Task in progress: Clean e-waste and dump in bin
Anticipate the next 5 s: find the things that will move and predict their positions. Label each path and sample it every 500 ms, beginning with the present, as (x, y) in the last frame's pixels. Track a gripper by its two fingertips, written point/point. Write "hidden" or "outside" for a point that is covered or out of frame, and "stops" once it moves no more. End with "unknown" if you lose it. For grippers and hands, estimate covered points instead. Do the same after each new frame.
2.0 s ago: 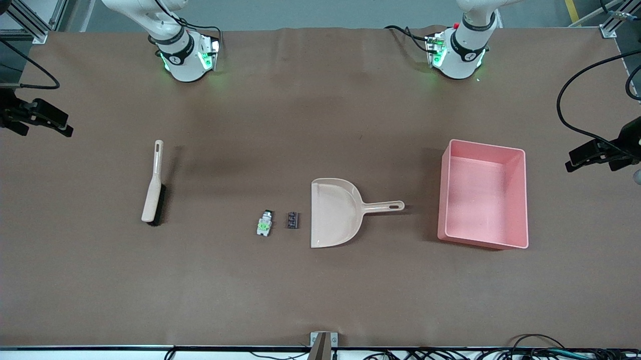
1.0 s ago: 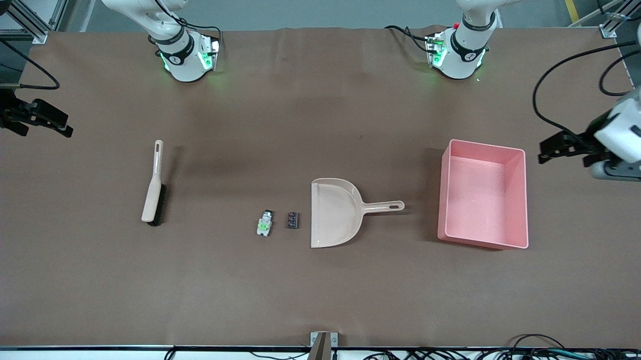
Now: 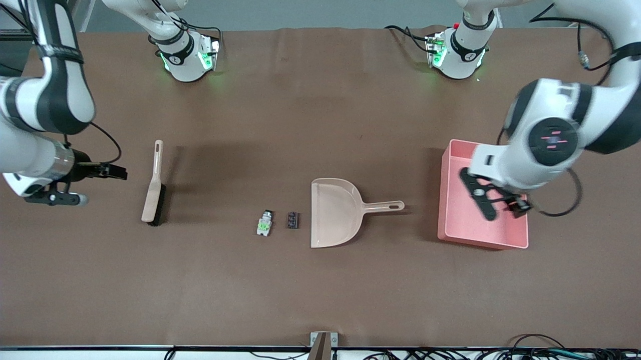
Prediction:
beige hand brush: (154, 187) (154, 187) (154, 187) (155, 187) (159, 186) (165, 185) (191, 188) (216, 191) (233, 194) (243, 196) (255, 198)
robot's left gripper: (486, 178)/(506, 208) (461, 189)/(465, 220) (442, 196)/(448, 226) (421, 201)/(425, 227) (405, 197)/(408, 220) (396, 199)/(398, 220) (388, 198)/(390, 217) (380, 197)/(381, 216) (369, 200)/(370, 217) stops
robot's right gripper: (93, 174)/(124, 176) (126, 183)/(153, 184) (139, 186)/(164, 187) (147, 188)/(164, 189) (152, 187)/(164, 187) (160, 187)/(172, 187) (188, 188)/(200, 189) (214, 191)/(226, 191) (229, 197)/(240, 197) (238, 198)/(249, 199) (249, 199)/(261, 200)

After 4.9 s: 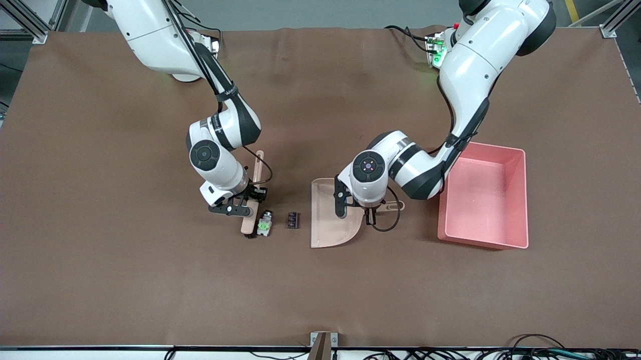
beige hand brush: (254, 198) (265, 199) (279, 196) (292, 193) (305, 191) (312, 190) (319, 186) (311, 189) (274, 201) (208, 213) (167, 215)
beige dustpan: (344, 212) (344, 212) (344, 213) (344, 213) (344, 213) (344, 213) (345, 213) (346, 215) (350, 219) (362, 224) (389, 217)
white and green electronic part: (264, 223) (271, 224) (285, 222) (299, 221) (312, 219) (319, 216) (331, 213) (330, 218) (334, 222) (348, 225) (374, 218)
black electronic part: (292, 220) (293, 220) (301, 220) (313, 221) (339, 224) (349, 223) (353, 224) (351, 225) (355, 228) (360, 231) (382, 224)
robot's left gripper: (368, 203)/(370, 217) (368, 204)/(369, 217) (368, 205)/(369, 217) (368, 206)/(369, 216) (368, 207)/(369, 216) (368, 207)/(369, 216) (370, 207)/(371, 216) (370, 209)/(371, 218) (373, 210)/(375, 220) (377, 214)/(379, 223) (419, 204)/(422, 214)
robot's right gripper: (249, 199)/(260, 200) (260, 200)/(271, 202) (273, 198)/(284, 199) (288, 194)/(300, 195) (301, 191)/(312, 191) (306, 191)/(318, 191) (312, 186)/(323, 184) (302, 193)/(314, 190) (266, 203)/(279, 202) (193, 218)/(207, 218) (157, 221)/(170, 222)

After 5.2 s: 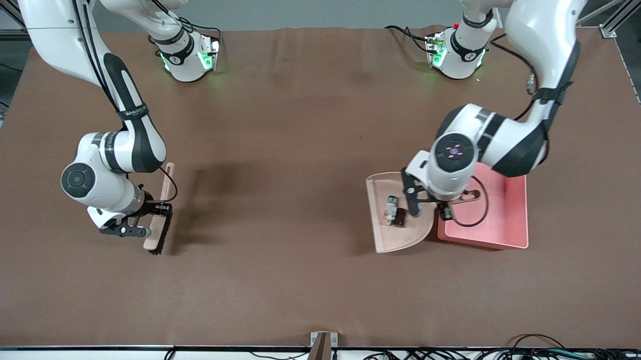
beige hand brush: (161, 212) (161, 205) (160, 198) (161, 192) (166, 192) stops
beige dustpan: (407, 210) (451, 201) (496, 191) (534, 185) (534, 186) (526, 185) (485, 186) (407, 198) (375, 208) (367, 210) (362, 212)
white and green electronic part: (391, 210) (432, 200) (473, 191) (508, 183) (498, 186) (471, 189) hidden (462, 188) hidden hidden hidden
black electronic part: (400, 217) (441, 208) (483, 199) (519, 191) (501, 196) (459, 204) hidden (452, 208) stops
robot's left gripper: (440, 198)/(443, 209) (504, 186)/(507, 197) (563, 177)/(565, 187) (571, 173)/(576, 184) (571, 171)/(575, 181) (557, 170)/(561, 180) (540, 173)/(543, 184) (426, 198)/(426, 208) (395, 205)/(396, 215) (387, 206)/(387, 218) (406, 213)/(413, 242)
robot's right gripper: (155, 212)/(167, 213) (155, 193)/(167, 195) (154, 192)/(165, 193) (153, 192)/(165, 193) (138, 195)/(165, 196) (106, 193)/(137, 193) (57, 167)/(95, 165) (35, 146)/(75, 145) (24, 135)/(65, 135) stops

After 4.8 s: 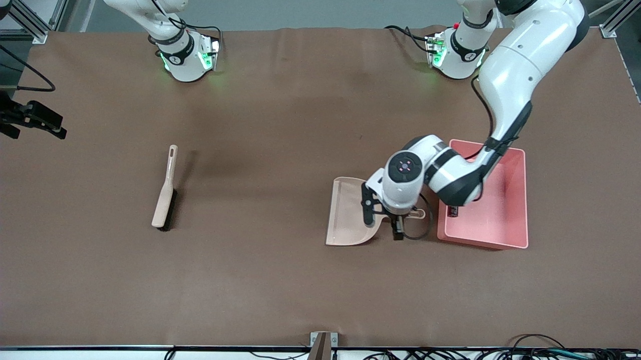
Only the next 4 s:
robot's left gripper: (392, 209)/(395, 233) (446, 214)/(464, 245) (528, 163)/(577, 182) (539, 170)/(588, 173) (556, 165)/(598, 169) (537, 155)/(583, 158) (547, 143)/(592, 144) (544, 138)/(587, 140) (543, 139)/(585, 141)

